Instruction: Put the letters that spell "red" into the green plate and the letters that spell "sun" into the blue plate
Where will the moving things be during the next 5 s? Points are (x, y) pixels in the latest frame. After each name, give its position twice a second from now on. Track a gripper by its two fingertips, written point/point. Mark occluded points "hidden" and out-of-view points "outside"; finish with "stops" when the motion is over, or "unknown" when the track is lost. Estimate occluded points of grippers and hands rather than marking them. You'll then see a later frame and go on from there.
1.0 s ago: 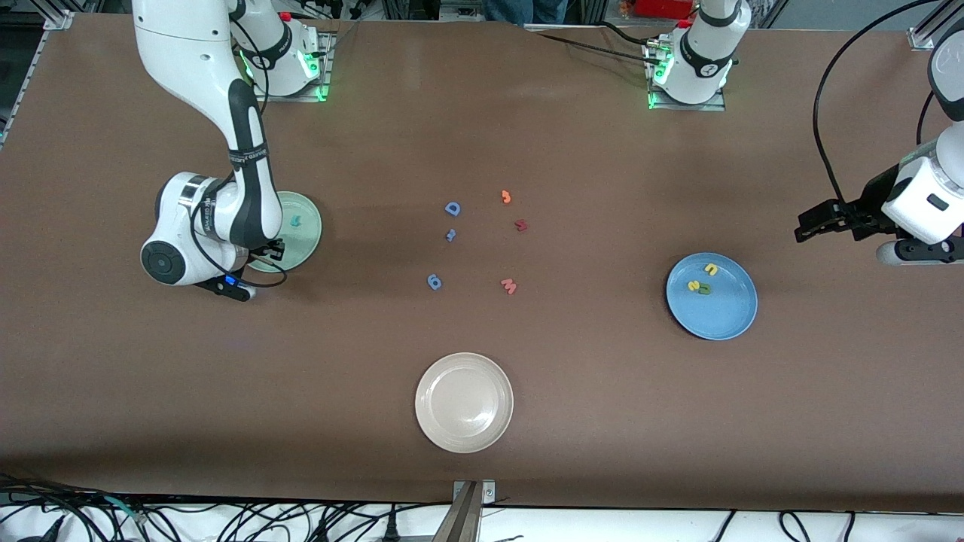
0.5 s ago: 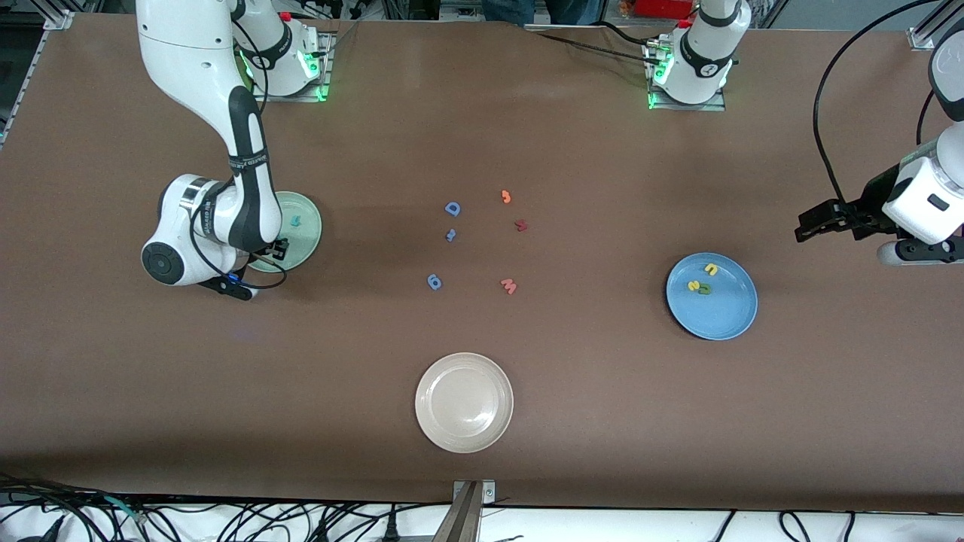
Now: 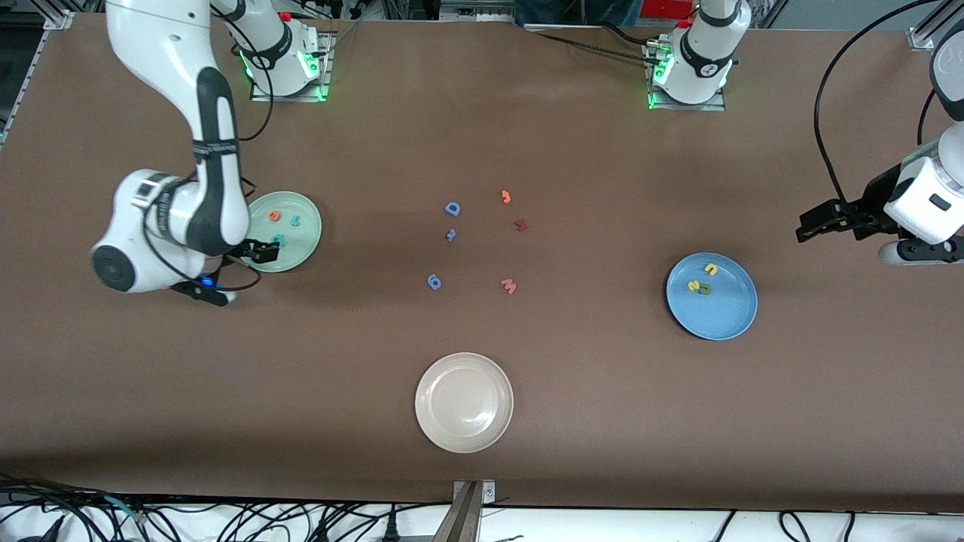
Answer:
robot's left gripper: (800, 236)/(853, 235) (800, 237)/(854, 235) (812, 231)/(868, 229) (828, 214)/(888, 212) (813, 213)/(873, 210) stops
robot's right gripper: (239, 233)/(275, 246) (186, 236)/(229, 249) (135, 219)/(183, 234) (137, 220)/(186, 231) (131, 226)/(176, 238) (119, 231)/(162, 240) (93, 231)/(146, 234) (95, 243)/(148, 246) (94, 247)/(148, 249) (89, 252)/(144, 254) (74, 255)/(130, 259)

